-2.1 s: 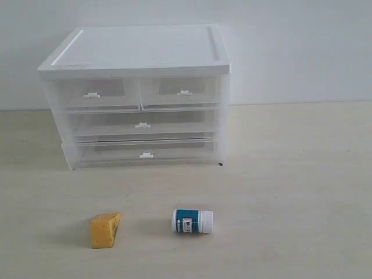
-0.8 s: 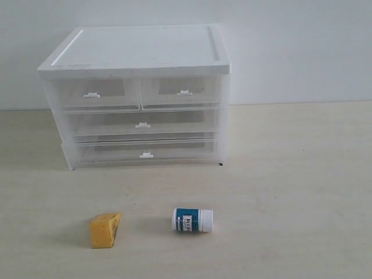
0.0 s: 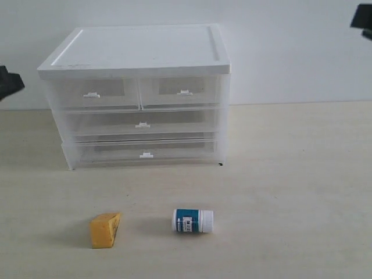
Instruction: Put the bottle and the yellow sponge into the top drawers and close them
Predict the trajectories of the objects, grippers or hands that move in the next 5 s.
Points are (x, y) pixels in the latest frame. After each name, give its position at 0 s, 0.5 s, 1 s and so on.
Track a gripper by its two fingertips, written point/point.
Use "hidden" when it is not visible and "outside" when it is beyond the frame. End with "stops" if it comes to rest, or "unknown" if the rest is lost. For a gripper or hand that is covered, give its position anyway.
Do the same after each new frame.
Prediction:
small clear plastic drawer: (181, 91) (181, 91) (181, 91) (181, 91) (181, 91) (181, 91) (181, 91) (181, 92) (181, 98) stops
robot's left gripper: (19, 84)/(21, 84) (62, 104)/(63, 103) (66, 101)/(67, 100) (67, 102)/(68, 101) stops
robot's right gripper: (359, 25)/(359, 25) (260, 93)/(260, 93) (216, 101)/(236, 106) (196, 95)/(211, 107) (172, 90)/(184, 104) (182, 86)/(194, 100) (188, 90)/(193, 96) (186, 96)/(186, 96) (187, 109)/(187, 109) (178, 123)/(178, 123) (172, 103)/(189, 116)

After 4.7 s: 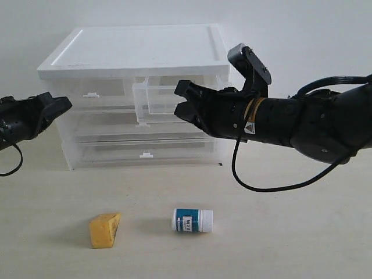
robot's right gripper: (177, 110)/(178, 111) (179, 95)/(196, 110) (180, 100)/(195, 114) (187, 104)/(188, 105) (186, 112)/(187, 112) (188, 120)/(188, 120) (163, 154)/(184, 159) (165, 195)/(180, 177) (183, 220)/(196, 195) (197, 238)/(204, 210) (189, 244)/(194, 222)

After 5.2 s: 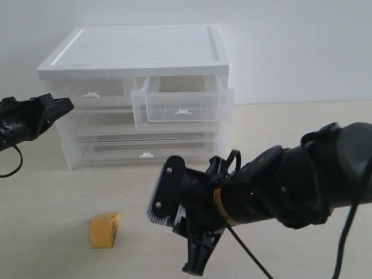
white bottle with teal label: (186, 216) hidden hidden hidden hidden (206, 97) (206, 97) (198, 102) (187, 108) (187, 108) hidden
robot's right gripper: (176, 232)/(182, 209) (187, 63)/(200, 37) (189, 86)/(191, 62) (188, 93)/(190, 69) (190, 90)/(193, 64) (197, 15)/(216, 1) (206, 64)/(206, 64) (188, 82)/(188, 82) (160, 85)/(160, 85) (155, 100)/(156, 100) (173, 124)/(173, 124)

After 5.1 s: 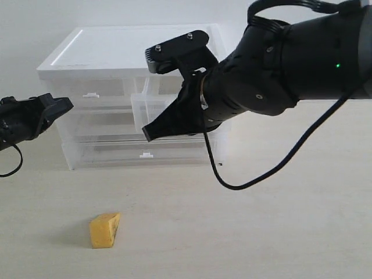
small clear plastic drawer: (182, 105) (181, 99) (181, 94) (181, 94) (181, 92) stops
robot's left gripper: (70, 103)/(71, 102) (70, 103)/(71, 102) (70, 103)/(71, 102) (70, 103)/(71, 102) (70, 103)/(71, 102) (70, 103)/(71, 102) (75, 108)/(82, 96) (86, 100)/(92, 87) (99, 104)/(102, 91) (95, 98)/(97, 92) (96, 102)/(96, 101)
robot's right gripper: (179, 123)/(179, 123) (176, 98)/(176, 98) (172, 78)/(172, 78) (198, 78)/(198, 78) (193, 107)/(193, 107) (189, 93)/(189, 93) (196, 89)/(196, 89) stops

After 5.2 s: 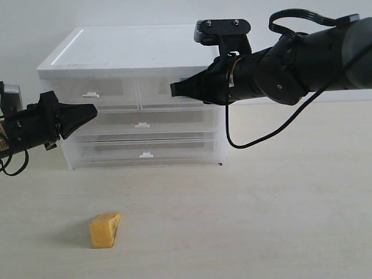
small clear plastic drawer: (96, 93) (96, 93) (96, 93) (94, 96) (92, 104) (89, 111) (88, 115) stops
robot's left gripper: (96, 109)/(97, 108) (93, 97)/(95, 85) (94, 97)/(95, 94) (95, 104)/(95, 102) (93, 121)/(94, 119) (96, 131)/(96, 129) (92, 135)/(93, 132) (92, 146)/(100, 129) (79, 117)/(87, 106) outside/(2, 81) (36, 77)/(38, 76)
robot's right gripper: (197, 91)/(197, 91) (198, 91)/(198, 91) (197, 97)/(197, 97) (198, 98)/(198, 98) (198, 98)/(198, 98) (187, 106)/(187, 106) (177, 104)/(177, 104) (177, 104)/(177, 104) (177, 104)/(177, 104) (180, 107)/(180, 107) (182, 108)/(182, 108)

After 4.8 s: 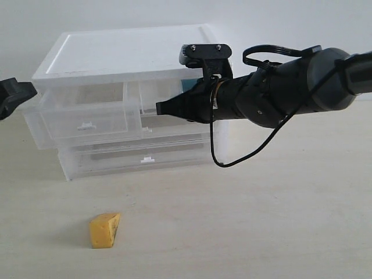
white bottle with teal label: (185, 88) (184, 88) (182, 87) (180, 87) stops
small clear plastic drawer: (181, 93) (179, 92) (178, 91) (176, 91) stops
small clear plastic drawer: (87, 115) (84, 112) (81, 110) (78, 107) stops
robot's left gripper: (32, 90)/(33, 90) (43, 68)/(45, 67) (49, 54)/(50, 53) (30, 71)/(32, 71) (51, 60)/(52, 59) (27, 20)/(28, 20) (86, 186)/(95, 191) (66, 213)/(92, 216) (80, 213)/(106, 214) (89, 218)/(117, 223) (96, 233)/(116, 237)
robot's right gripper: (181, 107)/(181, 107) (182, 109)/(182, 109) (183, 110)/(183, 110) (185, 111)/(185, 111) (186, 111)/(186, 111) (188, 101)/(188, 101) (197, 110)/(197, 110) stops

